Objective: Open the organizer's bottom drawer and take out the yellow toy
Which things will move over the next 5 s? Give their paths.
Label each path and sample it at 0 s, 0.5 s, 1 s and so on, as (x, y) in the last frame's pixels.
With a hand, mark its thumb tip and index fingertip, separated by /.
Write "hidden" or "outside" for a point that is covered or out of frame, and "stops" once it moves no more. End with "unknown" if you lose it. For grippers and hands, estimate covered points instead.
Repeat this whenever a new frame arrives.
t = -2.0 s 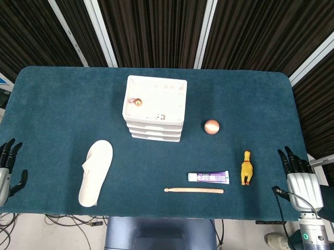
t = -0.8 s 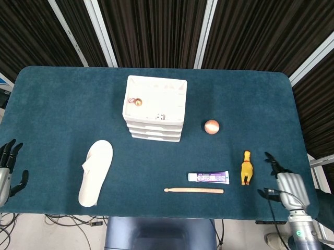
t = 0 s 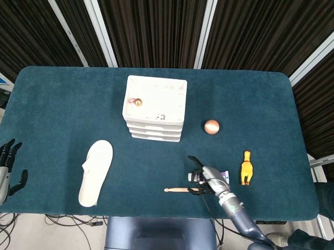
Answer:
right robot hand: (188, 189)/(188, 157) (162, 178)/(160, 150) (152, 168)/(152, 140) (148, 163)/(149, 136) (148, 158)/(149, 133) (147, 157)/(148, 133) (145, 156)/(147, 132) (141, 157)/(145, 132) (141, 158)/(144, 133) (141, 159)/(143, 135) (141, 161)/(142, 138)

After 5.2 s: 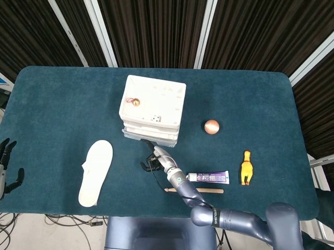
clear plastic drawer: (151, 129) (151, 130) (151, 130) (151, 130) (151, 130) (151, 130) (151, 130) (150, 133) (150, 135) (149, 137) (148, 139)
right robot hand: (141, 162)/(141, 140) (144, 164)/(142, 141) (147, 168)/(145, 145) (149, 168)/(146, 143) (150, 162)/(148, 137) (152, 161)/(149, 136) (153, 161)/(148, 137) (152, 162)/(146, 140) (152, 165)/(145, 143) (152, 168)/(145, 147) (153, 170)/(145, 149)

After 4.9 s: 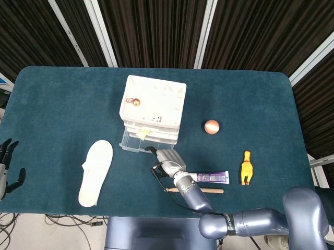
clear plastic drawer: (148, 139) (149, 141) (148, 143) (148, 145) stops
small yellow packet-like toy: (143, 133) (143, 136) (143, 137) (143, 139) (143, 140) (143, 141) (143, 141) (143, 141) hidden hidden hidden
right robot hand: (152, 170)/(145, 149) (153, 172)/(145, 152) (153, 174)/(145, 154) (154, 176)/(146, 156) (155, 177)/(146, 157) (152, 171)/(143, 149) (148, 163)/(138, 138) (146, 158)/(133, 134) (140, 153)/(126, 137) (138, 149)/(123, 139) (137, 147)/(123, 139)

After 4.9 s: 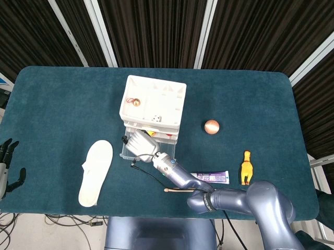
right robot hand: (137, 147)/(123, 139) (137, 147)/(124, 140) (138, 146)/(127, 142) (138, 146)/(129, 143) (139, 146)/(131, 143) (139, 146)/(133, 144) (139, 146)/(134, 144) stops

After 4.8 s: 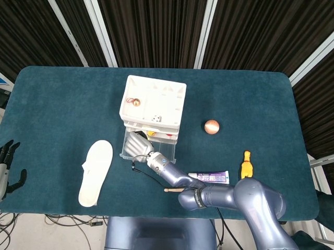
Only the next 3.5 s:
small yellow packet-like toy: (143, 143) hidden hidden hidden hidden hidden hidden (201, 156)
right robot hand: (139, 146)/(136, 144) (139, 146)/(136, 143) (141, 145)/(136, 142) (169, 143)/(164, 139) (199, 144)/(195, 140) (204, 149)/(200, 145) (205, 152)/(198, 140) (207, 154)/(196, 136)

